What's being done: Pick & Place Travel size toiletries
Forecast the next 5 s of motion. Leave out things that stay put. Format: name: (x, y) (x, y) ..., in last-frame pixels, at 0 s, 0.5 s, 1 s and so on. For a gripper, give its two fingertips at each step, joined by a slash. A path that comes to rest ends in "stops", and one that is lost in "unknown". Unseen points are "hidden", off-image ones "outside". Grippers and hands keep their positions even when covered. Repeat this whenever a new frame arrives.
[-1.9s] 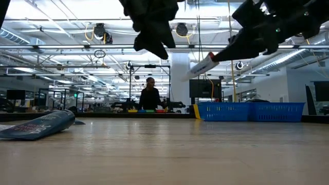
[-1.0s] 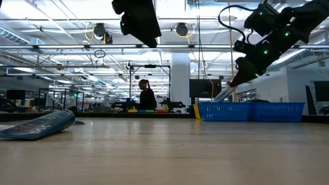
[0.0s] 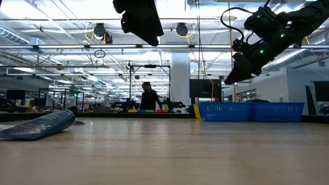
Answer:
small dark grey tube: (69, 121) (69, 121) (69, 121) (69, 121) (71, 121) (76, 120) (75, 120) (89, 114) (116, 100) (132, 84) (149, 67)
robot's left gripper: (159, 46)/(162, 37) (124, 62)/(126, 62) (76, 76)/(66, 81) (64, 98)/(52, 100) (62, 105)/(48, 105) (63, 123)/(47, 125) (56, 126)/(44, 127) (63, 123)/(57, 123) (112, 103)/(110, 106) (148, 69)/(149, 72) (154, 57)/(156, 60)
robot's right gripper: (227, 81)/(229, 82) (219, 73)/(221, 74) (214, 61)/(215, 63) (213, 58)/(214, 61) (213, 58)/(214, 61) (213, 58)/(214, 60) (213, 58)/(214, 60) (213, 58)/(214, 60) (213, 57)/(214, 60) (205, 51)/(207, 56) (193, 41)/(195, 49)

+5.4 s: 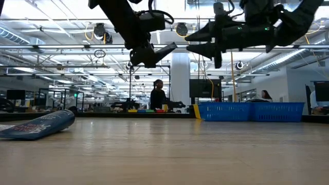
small dark grey tube: (162, 53) (161, 54) (161, 54) (161, 55) (175, 63) (193, 73) (208, 83) (211, 90) (214, 97) hidden hidden
robot's left gripper: (155, 61)/(156, 65) (154, 61)/(155, 65) (154, 61)/(155, 65) (154, 62)/(157, 67) (141, 53)/(146, 62) (130, 58)/(135, 66) (132, 60)/(137, 67) (135, 60)/(140, 66) (136, 61)/(142, 67) (137, 63)/(143, 68) (126, 80)/(130, 78)
robot's right gripper: (186, 40)/(188, 48) (173, 43)/(175, 51) (174, 50)/(174, 50) (173, 50)/(173, 50) (176, 58)/(176, 58) (198, 68)/(198, 68) (218, 77)/(218, 77) (220, 83)/(220, 83) (215, 84)/(216, 84) (211, 80)/(214, 81) (201, 73)/(202, 76)

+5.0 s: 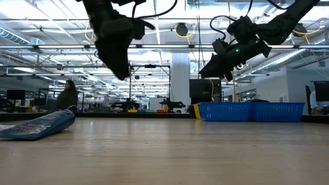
dark blue printed tube: (40, 126) (40, 126) (40, 126) (40, 126) (46, 124) (62, 119) (81, 109) (111, 81) (140, 54) (164, 32) (164, 33)
robot's left gripper: (126, 80)/(130, 78) (88, 90)/(101, 81) (55, 94)/(79, 87) (54, 110)/(79, 107) (48, 129)/(71, 131) (61, 129)/(71, 130) (112, 109)/(120, 107) (165, 41)/(169, 36) (174, 17)/(178, 12) (165, 22)/(170, 18) (165, 22)/(170, 18)
robot's right gripper: (201, 73)/(202, 76) (195, 68)/(196, 71) (195, 68)/(196, 71) (195, 68)/(196, 71) (195, 67)/(196, 70) (195, 67)/(196, 70) (194, 66)/(195, 69) (191, 59)/(191, 62) (186, 38)/(185, 43) (183, 35)/(184, 39) (181, 37)/(183, 41)

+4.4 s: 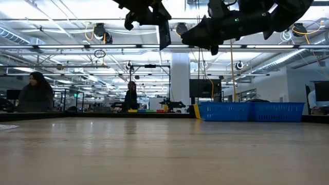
dark blue printed tube: (164, 32) (164, 33) (162, 34) (161, 34) (163, 33) (163, 34) (164, 41) (189, 65) (204, 78) (214, 86) (213, 87)
robot's left gripper: (166, 21)/(171, 18) (165, 22)/(170, 18) (165, 22)/(169, 19) (165, 23)/(169, 20) (167, 22)/(172, 18) (167, 22)/(172, 18) (164, 19)/(173, 12) (150, 16)/(157, 9) (137, 32)/(143, 27) (132, 36)/(139, 31) (131, 36)/(137, 30)
robot's right gripper: (183, 37)/(184, 41) (183, 34)/(185, 38) (169, 37)/(171, 41) (167, 43)/(170, 46) (167, 41)/(169, 44) (168, 44)/(168, 44) (171, 52)/(171, 52) (198, 73)/(198, 73) (220, 87)/(220, 87) (225, 89)/(225, 89) (226, 89)/(226, 89)

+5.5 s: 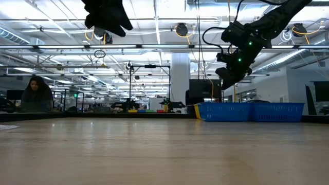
black disc in clear plastic wrapper: (2, 127) (2, 127) (2, 127) (2, 127) (2, 127) (1, 125) (0, 123) (12, 105) (85, 56) (147, 13) (178, 1)
robot's left gripper: (128, 36)/(134, 30) (92, 52)/(92, 43) (39, 69)/(35, 62) outside outside outside outside outside (93, 40)/(93, 40) outside outside
robot's right gripper: (224, 89)/(225, 88) (210, 84)/(211, 84) (205, 81)/(206, 81) (203, 79)/(204, 79) (203, 79)/(204, 79) (203, 79)/(204, 79) (205, 82)/(206, 82) (202, 79)/(203, 79) (202, 79)/(203, 79) (191, 59)/(191, 61) (192, 22)/(189, 25)

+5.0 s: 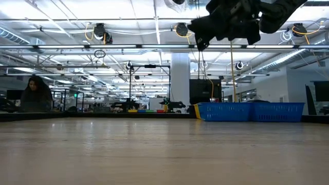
black disc in clear plastic wrapper: (178, 1) (183, 0) (193, 1) (195, 5) (198, 10) (216, 39) (235, 69) (245, 83) (253, 94) (252, 94) (250, 95)
robot's left gripper: outside outside outside outside outside (165, 9)/outside (164, 11)/(164, 1) stops
robot's right gripper: (192, 22)/(189, 25) outside/(190, 6) outside outside outside (207, 36)/(207, 37) (237, 72)/(237, 71) (251, 88)/(251, 88) (257, 97)/(257, 96) (252, 96)/(253, 94) (253, 98)/(255, 93)

